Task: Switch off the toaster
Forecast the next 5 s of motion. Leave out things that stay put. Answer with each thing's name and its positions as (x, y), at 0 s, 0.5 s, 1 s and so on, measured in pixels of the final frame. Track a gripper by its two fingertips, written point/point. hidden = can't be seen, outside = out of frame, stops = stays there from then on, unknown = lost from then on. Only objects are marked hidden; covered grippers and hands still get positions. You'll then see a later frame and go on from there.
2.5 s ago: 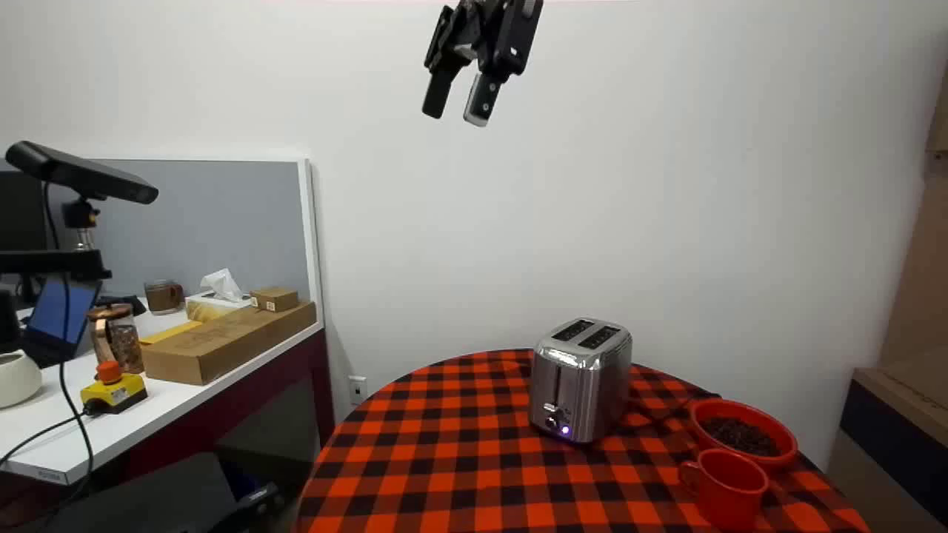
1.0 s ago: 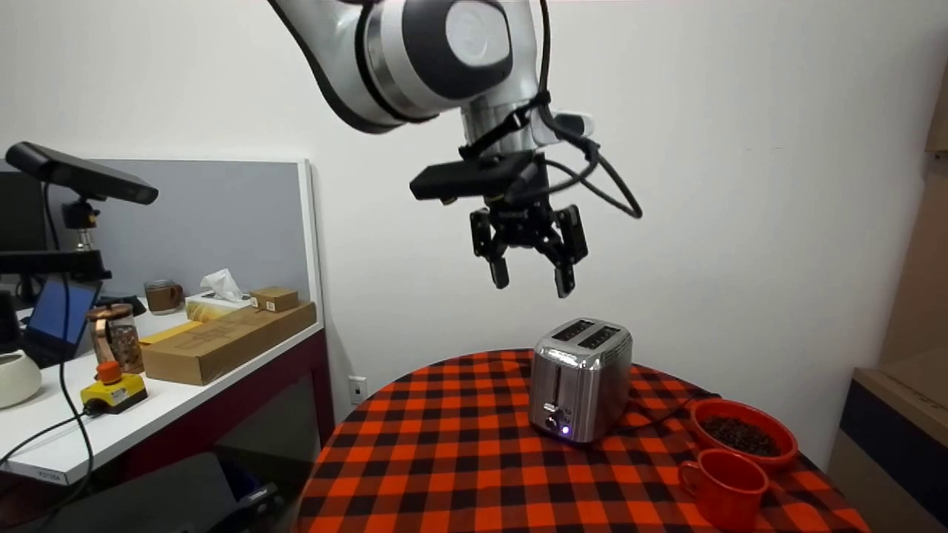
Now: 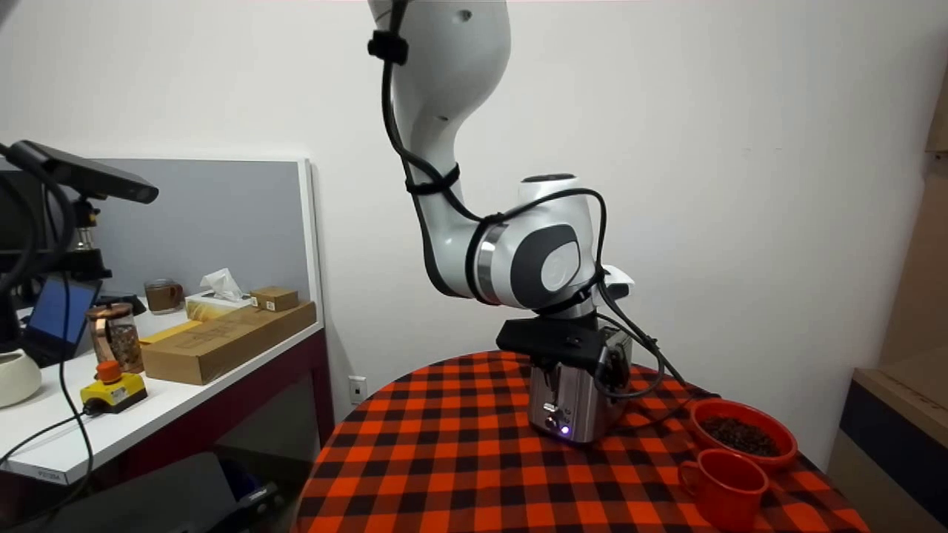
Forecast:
gripper: (610, 406)/(556, 391) (615, 422)/(564, 409) (614, 433)/(564, 425) (612, 444)/(564, 435) (610, 446)/(564, 436) (612, 452)/(566, 441) (613, 454)/(567, 440) (622, 449)/(576, 434) stops

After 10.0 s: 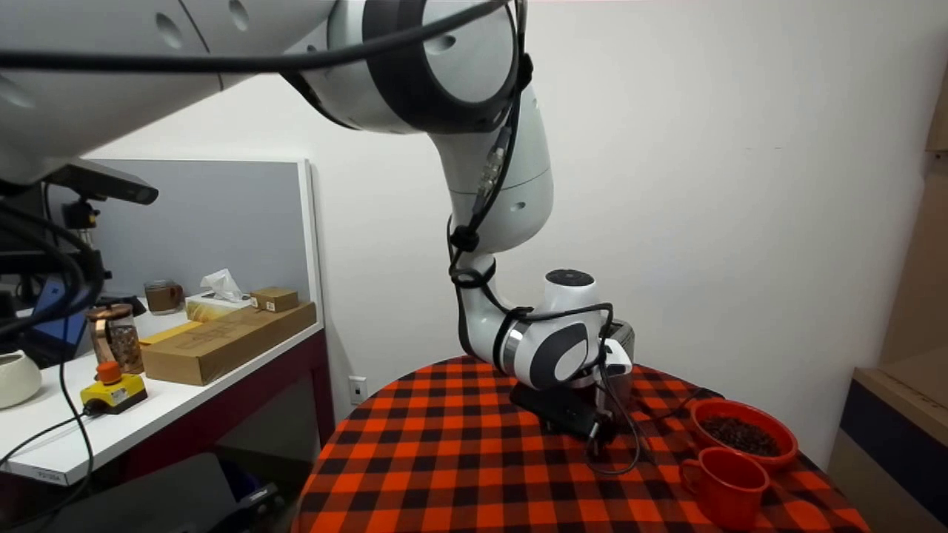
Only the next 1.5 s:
gripper: (598, 453)/(555, 430) (571, 463)/(527, 428) (513, 452)/(468, 415) (481, 439)/(431, 407)

